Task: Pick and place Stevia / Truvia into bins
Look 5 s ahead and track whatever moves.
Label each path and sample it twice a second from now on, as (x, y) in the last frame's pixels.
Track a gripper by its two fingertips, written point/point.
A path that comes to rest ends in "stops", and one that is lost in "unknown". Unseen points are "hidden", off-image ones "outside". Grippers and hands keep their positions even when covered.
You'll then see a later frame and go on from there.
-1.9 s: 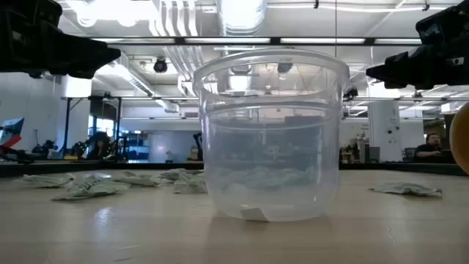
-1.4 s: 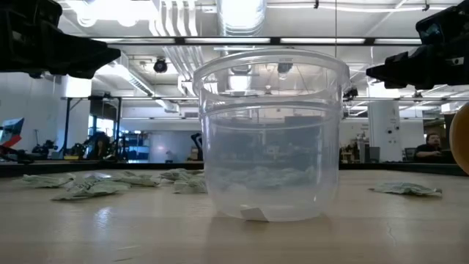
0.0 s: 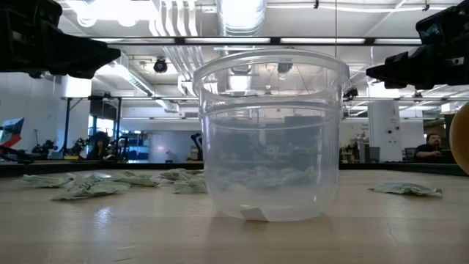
robot's left gripper: (118, 64)/(107, 60) (118, 64)/(107, 60) (118, 64)/(107, 60) (118, 64)/(107, 60) (118, 64)/(107, 60) (118, 64)/(107, 60) (118, 64)/(107, 60) (118, 64)/(107, 60) (118, 64)/(107, 60) (119, 61)/(107, 57) (116, 18)/(105, 5)
robot's right gripper: (370, 73)/(367, 74) (370, 73)/(367, 74) (370, 73)/(367, 74) (370, 73)/(367, 74) (370, 73)/(367, 74) (370, 73)/(367, 74) (364, 76)/(362, 71) (369, 72)/(366, 67) (371, 50)/(368, 54) (371, 51)/(367, 55) (371, 45)/(367, 48)

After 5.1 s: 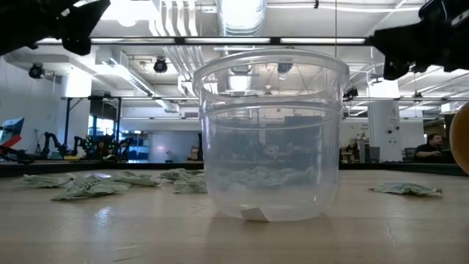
green sweetener packet: (130, 176) (130, 176) (130, 176) (130, 176) (130, 176) (130, 176) (139, 163) (148, 150) (197, 89) (240, 25) (268, 38)
robot's left gripper: (113, 9)/outside (125, 43)/(125, 33) (138, 4)/outside (164, 70)/(163, 73) (138, 129)/(132, 135) (134, 168)/(126, 176) (128, 174)/(125, 176) (146, 154)/(146, 154) (213, 71)/(212, 71) (244, 25)/(244, 25) (265, 45)/(260, 40)
robot's right gripper: (372, 35)/(368, 38) (374, 23)/(370, 27) (374, 24)/(370, 28) (372, 36)/(368, 40) (368, 50)/(364, 53) (367, 51)/(364, 54) (367, 51)/(364, 54) (367, 51)/(364, 54) (367, 54)/(363, 57) stops

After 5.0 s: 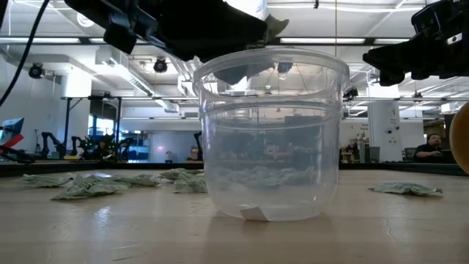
green sweetener packet: (268, 33) (271, 106) (275, 180) (276, 199) stops
green sweetener packet: (406, 189) (406, 189) (406, 189) (405, 188) (405, 187) (404, 186) (390, 169) (366, 135) (302, 42) (295, 41) (297, 89)
robot's left gripper: (265, 42)/(262, 39) (248, 46)/(233, 30) (180, 103)/(171, 97) (144, 117)/(136, 112) (147, 111)/(140, 105) (148, 109)/(142, 103) (151, 108)/(145, 103) (151, 108)/(145, 103) (156, 104)/(150, 98) (155, 112)/(150, 108) (149, 137)/(143, 133)
robot's right gripper: (366, 56)/(362, 59) (377, 79)/(372, 82) (386, 95)/(379, 99) (381, 133)/(373, 136) (401, 167)/(389, 170) (409, 182)/(382, 187) (391, 186)/(378, 187) (362, 134)/(362, 135) (296, 41)/(295, 42) (290, 27)/(281, 32) (284, 61)/(271, 65)

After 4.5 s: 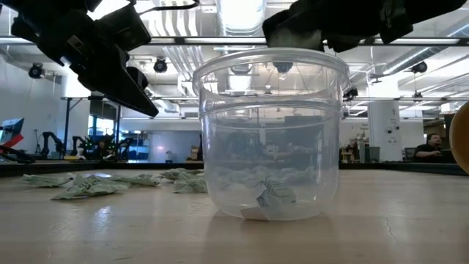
green sweetener packet: (276, 199) (273, 199) (270, 198) (268, 198) stops
green sweetener packet: (295, 42) (297, 92) (298, 143) (299, 183) (299, 183) (299, 183) (299, 183) (299, 183) (299, 183) (298, 185) (297, 188)
green sweetener packet: (135, 181) (136, 179) (138, 177) (139, 177) (136, 180) (136, 180) (138, 179) (139, 177) (188, 88) (222, 59) (254, 139)
robot's left gripper: (156, 113)/(150, 109) (148, 141)/(142, 137) (147, 179)/(141, 181) (161, 160)/(161, 160) (151, 168)/(150, 169) (152, 169)/(146, 170) (146, 186)/(140, 188) (155, 176)/(155, 176) (206, 74)/(206, 74) (243, 42)/(243, 42) (258, 50)/(243, 41)
robot's right gripper: (290, 28)/(280, 34) (286, 67)/(274, 70) (300, 96)/(292, 96) (308, 106)/(300, 106) (310, 115)/(304, 114) (309, 114)/(304, 114) (309, 114)/(304, 114) (311, 116)/(305, 116) (313, 118)/(307, 118) (310, 118)/(305, 118) (306, 120)/(301, 119)

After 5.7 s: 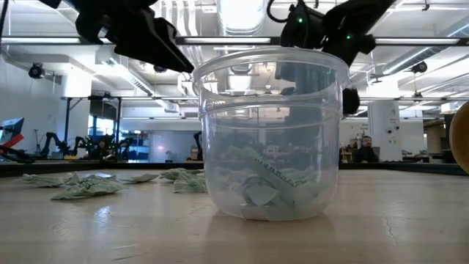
green sweetener packet: (265, 175) (265, 175) (265, 175) (265, 175) (265, 175) (263, 134) (274, 94) (289, 53) (273, 112) (286, 163) (293, 172)
robot's left gripper: (191, 69)/(184, 69) (179, 75)/(176, 81) (170, 97)/(168, 104) (167, 101)/(166, 108) (168, 101)/(166, 108) (170, 82)/(169, 88) (161, 88)/(159, 91) (163, 94)/(158, 93) (154, 114)/(147, 113) (164, 128)/(153, 126) (189, 159)/(174, 159)
robot's right gripper: (289, 140)/(287, 139) (257, 123)/(257, 122) (249, 156)/(252, 156) (250, 169)/(252, 169) (257, 170)/(257, 170) (254, 132)/(254, 132) (267, 65)/(267, 65) (285, 56)/(285, 56) (252, 70)/(252, 70) (277, 34)/(261, 44) (315, 47)/(308, 50)

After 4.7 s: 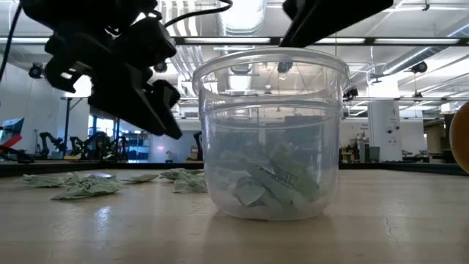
green sweetener packet: (193, 186) (194, 186) (196, 184) (209, 152) (233, 77) (258, 87) (275, 171) stops
robot's left gripper: (178, 137)/(164, 135) (195, 167)/(183, 168) (198, 187)/(189, 190) (193, 175)/(193, 176) (206, 41)/(206, 41) (239, 50)/(239, 50) (234, 47)/(218, 37) (175, 31)/(156, 14) (168, 27)/(147, 10) (165, 26)/(143, 8) (165, 26)/(143, 8)
robot's right gripper: (297, 47)/(286, 52) (325, 53)/(319, 55) (327, 50)/(322, 52) (330, 50)/(326, 52) (331, 52)/(327, 54) (336, 58)/(332, 60) (333, 80)/(329, 80) (316, 123)/(313, 123) (300, 153)/(294, 151) (309, 173)/(302, 170) (312, 175)/(311, 174)

